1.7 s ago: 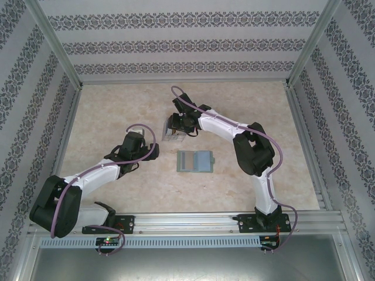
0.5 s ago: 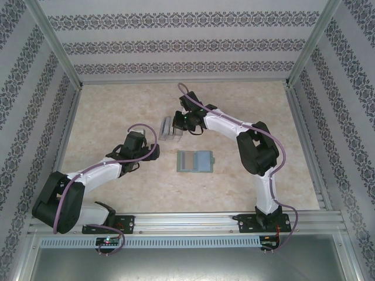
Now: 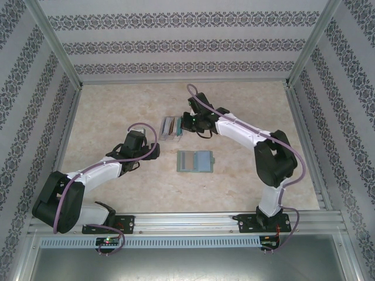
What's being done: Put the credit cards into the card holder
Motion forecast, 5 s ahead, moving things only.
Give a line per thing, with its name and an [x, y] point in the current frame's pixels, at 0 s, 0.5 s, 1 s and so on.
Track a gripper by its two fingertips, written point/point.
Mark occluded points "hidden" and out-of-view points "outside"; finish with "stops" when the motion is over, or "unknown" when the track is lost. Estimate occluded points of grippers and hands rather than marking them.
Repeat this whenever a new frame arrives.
teal credit card: [179, 126] [201, 143] [202, 156] [199, 160] [196, 161] [195, 159] [194, 160] [190, 161] [187, 161] [184, 161] [179, 162]
green card holder wallet: [195, 162] [195, 162] [195, 162] [195, 162] [195, 162] [195, 162] [195, 162] [193, 163] [192, 163] [189, 163] [185, 164]
robot's left gripper: [136, 148]/[156, 148] [138, 149]/[157, 149] [143, 149]/[161, 150] [143, 149]/[162, 149] [141, 147]/[160, 148] [141, 147]/[160, 148] [141, 147]/[160, 148] [141, 148]/[160, 148] [142, 149]/[160, 149] [145, 153]/[164, 153] [151, 154]/[168, 154]
robot's right gripper: [183, 125]/[183, 125] [208, 141]/[209, 141] [208, 158]/[208, 158] [204, 160]/[204, 160] [203, 161]/[203, 161] [201, 159]/[201, 159] [200, 161]/[200, 161] [196, 162]/[197, 162] [193, 161]/[194, 161] [189, 163]/[191, 164] [182, 162]/[185, 164]

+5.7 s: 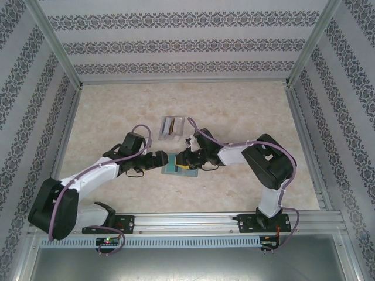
robot's left gripper: [152, 165]/[167, 161] [163, 176]/[163, 176] [157, 168]/[158, 168] [160, 170]/[160, 170] [162, 169]/[162, 169] [165, 170]/[165, 170] [167, 170]/[167, 170] [167, 169]/[167, 169] [165, 170]/[171, 167] [166, 170]/[172, 167] [168, 168]/[174, 165]
robot's right gripper: [175, 163]/[179, 165] [175, 166]/[177, 167] [174, 166]/[177, 167] [173, 168]/[176, 169] [172, 168]/[176, 169] [179, 168]/[187, 169] [177, 170]/[182, 170] [178, 171]/[186, 171] [196, 166]/[203, 166] [203, 168]/[208, 168] [200, 166]/[201, 166]

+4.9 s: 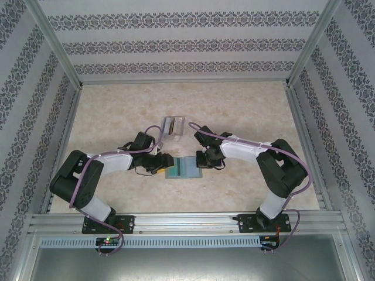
green card holder wallet: [183, 167] [178, 167] [171, 167] [172, 166] [169, 168] [165, 169] stops
robot's left gripper: [167, 169]/[174, 166] [169, 163]/[176, 160] [171, 166]/[175, 166] [173, 165]/[173, 165] [167, 167]/[169, 167] [164, 169]/[167, 168] [163, 168]/[165, 168] [163, 167]/[165, 166] [163, 166]/[167, 165] [153, 165]/[155, 164] [151, 170]/[155, 168]
robot's right gripper: [202, 166]/[202, 166] [188, 167]/[189, 167] [181, 165]/[185, 166] [187, 166]/[193, 166] [181, 166]/[185, 160] [173, 170]/[175, 163] [173, 166]/[173, 165] [177, 165]/[177, 165] [177, 170]/[179, 166] [172, 163]/[177, 161] [164, 161]/[173, 160]

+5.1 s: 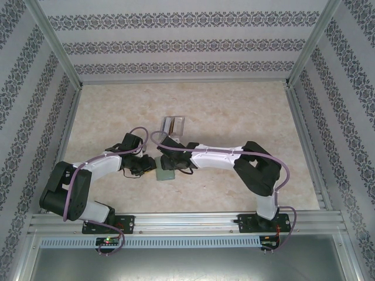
robot's right gripper: [166, 163]/[175, 162] [172, 163]/[176, 163] [171, 161]/[173, 161] [169, 161]/[175, 160] [173, 163]/[175, 163] [172, 161]/[176, 161] [172, 161]/[175, 161] [170, 164]/[176, 163] stops

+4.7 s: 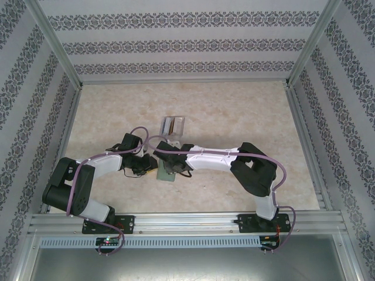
robot's right gripper: [172, 166]/[176, 165] [171, 165]/[176, 165] [173, 165]/[174, 165] [169, 163]/[170, 162] [169, 164]/[169, 164] [167, 166]/[168, 166] stops

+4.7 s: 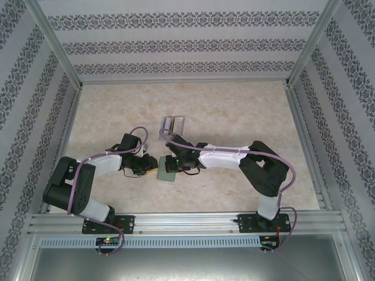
green card holder wallet: [167, 169] [167, 167] [168, 166] [168, 166] [168, 165] [168, 165] [168, 165] [168, 165] [168, 165] [170, 165] [175, 164]
robot's left gripper: [155, 170]/[159, 168] [155, 170]/[159, 168] [155, 170]/[159, 168] [155, 170]/[159, 168] [155, 170]/[159, 168] [155, 170]/[159, 168] [155, 170]/[159, 168] [155, 170]/[159, 168] [155, 170]/[159, 168] [155, 169]/[160, 166] [170, 173]/[174, 171]
robot's right gripper: [168, 168]/[168, 168] [168, 168]/[169, 168] [170, 164]/[171, 164] [170, 163]/[170, 163] [170, 165]/[170, 165] [168, 165]/[171, 165] [170, 163]/[174, 163] [171, 164]/[172, 164] [170, 163]/[171, 163] [171, 161]/[174, 160] [190, 151]/[196, 150]

